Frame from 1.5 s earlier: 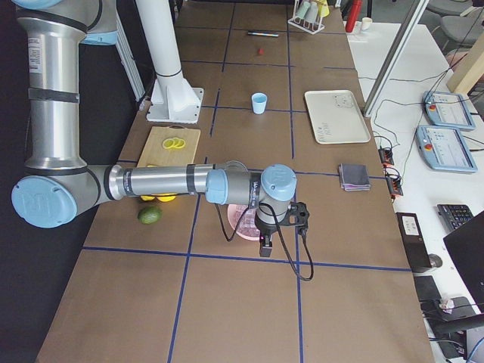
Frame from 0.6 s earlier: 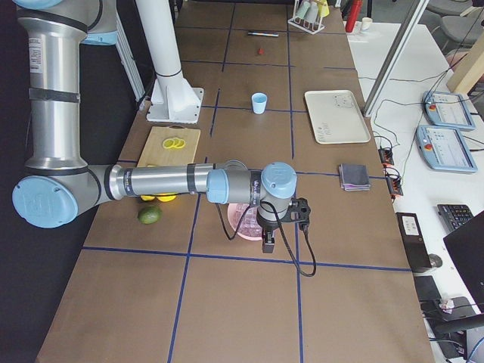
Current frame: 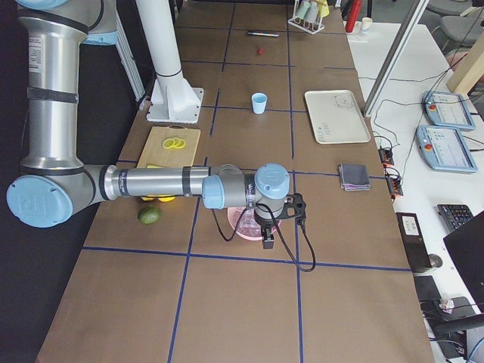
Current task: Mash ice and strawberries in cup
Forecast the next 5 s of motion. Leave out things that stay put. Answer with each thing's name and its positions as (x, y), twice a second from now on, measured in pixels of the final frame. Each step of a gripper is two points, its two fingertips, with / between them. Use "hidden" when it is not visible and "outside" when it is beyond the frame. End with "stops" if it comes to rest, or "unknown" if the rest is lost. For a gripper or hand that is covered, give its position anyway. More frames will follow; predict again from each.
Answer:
clear ice cube: (244, 213) (244, 213) (244, 213) (244, 213) (244, 213) (244, 213) (248, 193) (251, 165) (252, 137) (254, 110) hidden
robot's right gripper: (263, 217)/(266, 242) (263, 197)/(260, 220) (256, 195)/(248, 214) (250, 199)/(241, 216) (252, 202)/(243, 219) (251, 206)/(246, 216) (253, 193)/(251, 198) (259, 146)/(257, 150) (258, 101)/(256, 105) (259, 94)/(257, 97) (259, 94)/(256, 98)

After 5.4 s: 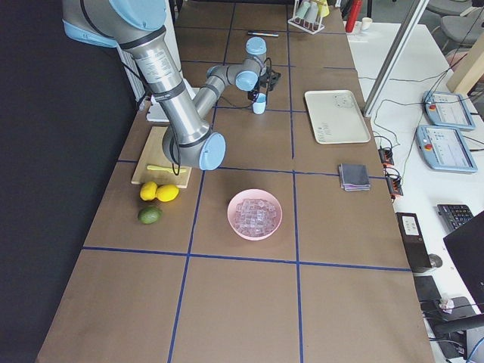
clear ice cube: (259, 225) (259, 225) (259, 225) hidden hidden hidden (259, 223) (257, 209) (255, 188) (256, 147) (256, 106)
robot's right gripper: (263, 89)/(254, 101) (268, 115)/(260, 131) (260, 165)/(259, 184) (252, 199)/(256, 219) (250, 207)/(254, 228) (250, 210)/(254, 230) (252, 212)/(255, 226) (254, 210)/(255, 215) (252, 173)/(252, 178) (261, 114)/(260, 118) (261, 90)/(259, 94)

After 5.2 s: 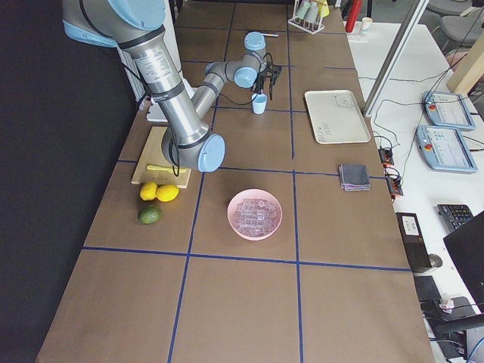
clear ice cube: (259, 219) (259, 219) (259, 219) (259, 219) (259, 219) (259, 219) hidden hidden hidden hidden (258, 175)
robot's right gripper: (261, 90)/(259, 93) (260, 91)/(259, 94) (264, 85)/(258, 96) (265, 108)/(260, 122) (261, 158)/(259, 177) (256, 191)/(254, 211) (257, 201)/(255, 221) (261, 204)/(259, 224) (261, 207)/(260, 224) (262, 208)/(262, 213) (258, 172)/(258, 176)

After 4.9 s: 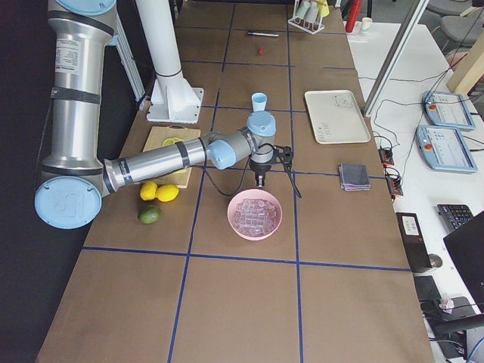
clear ice cube: (260, 186) (253, 138) hidden hidden hidden hidden hidden hidden hidden hidden hidden
robot's left gripper: outside outside outside outside outside outside (259, 8)/(258, 13) (258, 31)/(258, 38) (260, 43)/(260, 50) (259, 46)/(259, 53) (260, 48)/(260, 55)
robot's right gripper: (260, 183)/(260, 188) (255, 133)/(254, 137) (251, 97)/(250, 100) (255, 89)/(253, 92) (259, 91)/(257, 95) (262, 86)/(256, 98) (271, 102)/(262, 118) (269, 136)/(263, 155) (269, 158)/(266, 179) (270, 162)/(267, 183) (271, 163)/(267, 185)

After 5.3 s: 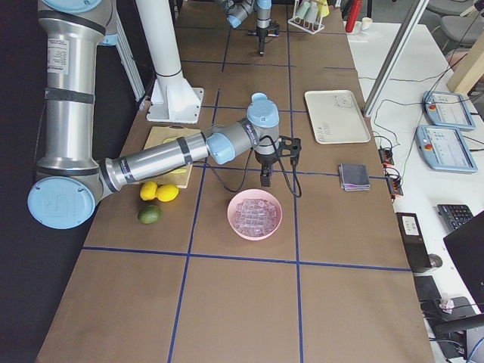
red strawberry: (261, 54) (262, 53) (262, 63) (261, 75) (259, 85) hidden hidden hidden hidden hidden hidden
robot's left gripper: (260, 48)/(260, 55) (260, 52)/(261, 55) (267, 59)/(269, 61) (263, 77)/(265, 78) (257, 87)/(259, 89) (257, 89)/(259, 90) (257, 84)/(261, 88) (261, 57)/(265, 60) (268, 31)/(268, 35) (272, 21)/(271, 27) (270, 25)/(270, 31)

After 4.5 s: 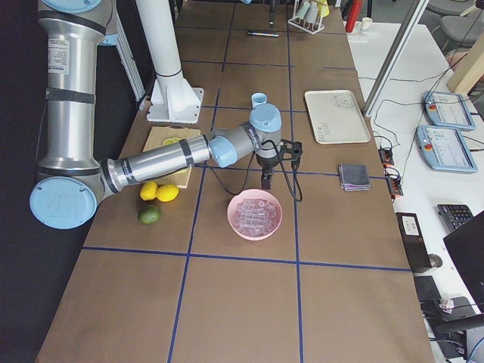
steel muddler with black tip: (263, 34) (263, 34) (263, 34) (263, 34) (263, 34) (263, 34) (263, 34) (263, 34) (264, 35) (271, 40) (271, 48)
robot's left gripper: (272, 21)/(270, 27) (271, 25)/(271, 31) (269, 27)/(270, 33) (270, 28)/(270, 34) (269, 30)/(269, 35) (267, 31)/(267, 36) (267, 32)/(266, 37) (266, 34)/(266, 36) (267, 35)/(267, 37) (277, 40)/(276, 41) (274, 57)/(271, 58)

